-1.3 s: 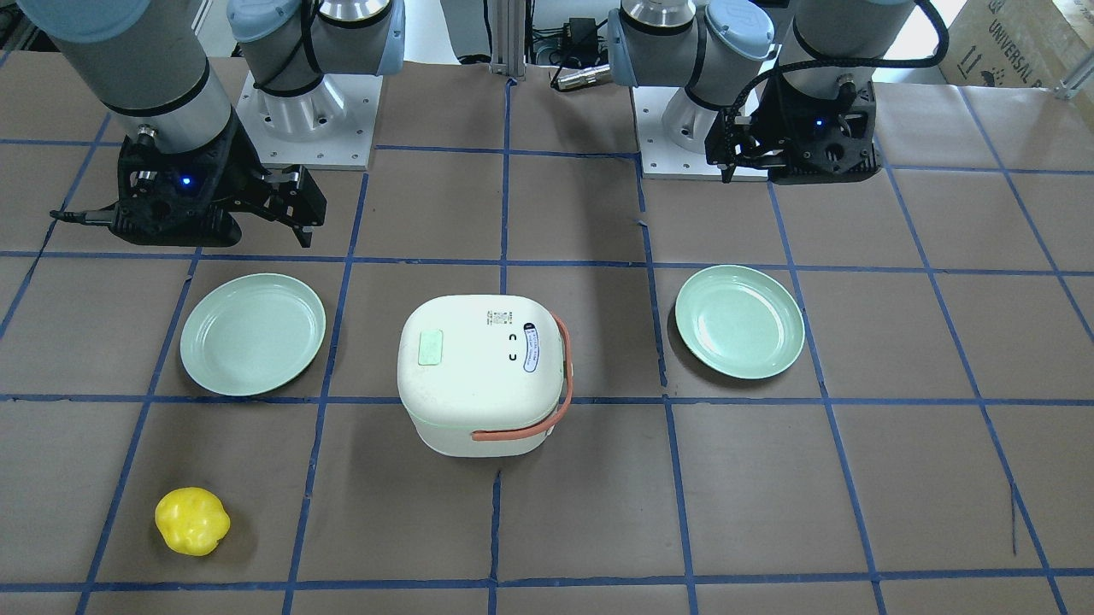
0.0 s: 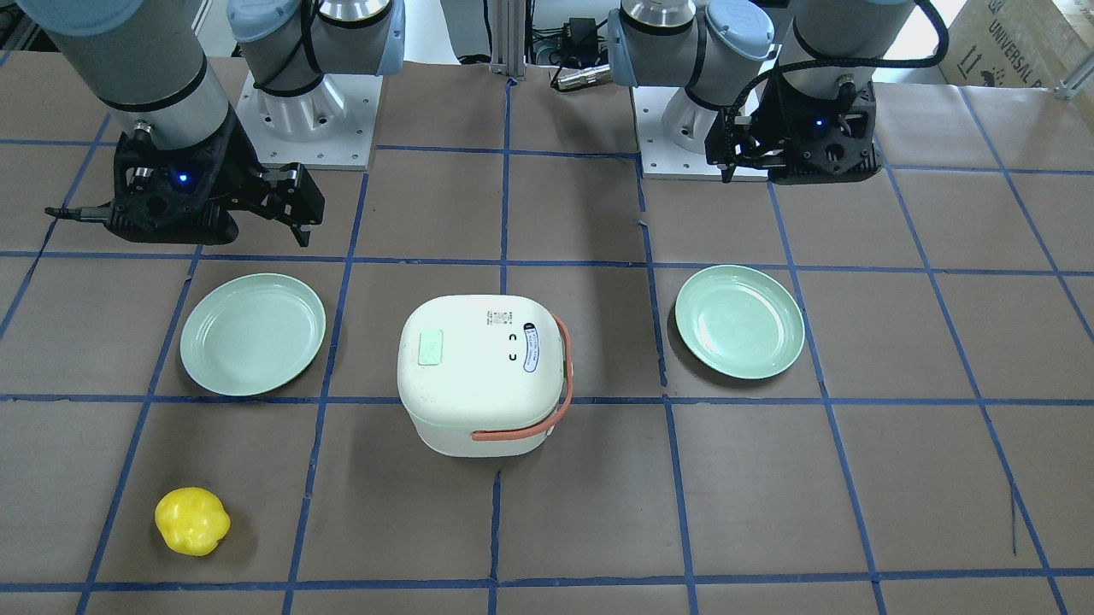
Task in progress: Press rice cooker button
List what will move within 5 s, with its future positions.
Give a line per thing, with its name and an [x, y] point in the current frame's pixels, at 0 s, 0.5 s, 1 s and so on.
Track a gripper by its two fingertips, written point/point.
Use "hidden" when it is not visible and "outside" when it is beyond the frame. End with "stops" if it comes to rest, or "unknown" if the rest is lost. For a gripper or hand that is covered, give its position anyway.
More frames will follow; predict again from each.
robot's right gripper: [269, 254]/[175, 251] [267, 254]/[173, 251] [266, 255]/[172, 252] [294, 257]/[201, 250] [396, 280]/[309, 278] [393, 313]/[352, 313] [377, 346]/[377, 346] [365, 354]/[364, 354] [352, 352]/[351, 352] [379, 355]/[378, 355] [395, 358]/[395, 358]

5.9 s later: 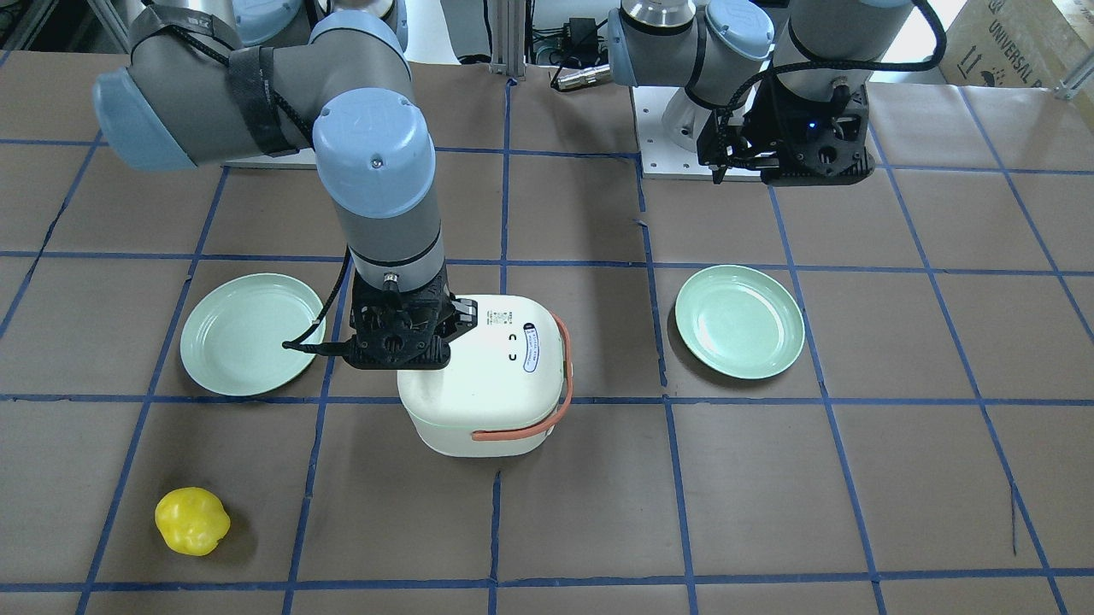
robot's right gripper: [401, 372]/[399, 372] [408, 372]/[405, 372] [419, 352]/[395, 351] [422, 291]/[341, 290] [410, 238]/[306, 236] [301, 248]/[193, 243] [179, 271]/[75, 268] [192, 244]/[92, 243] [217, 241]/[120, 243] [232, 239]/[134, 242] [227, 234]/[126, 237]

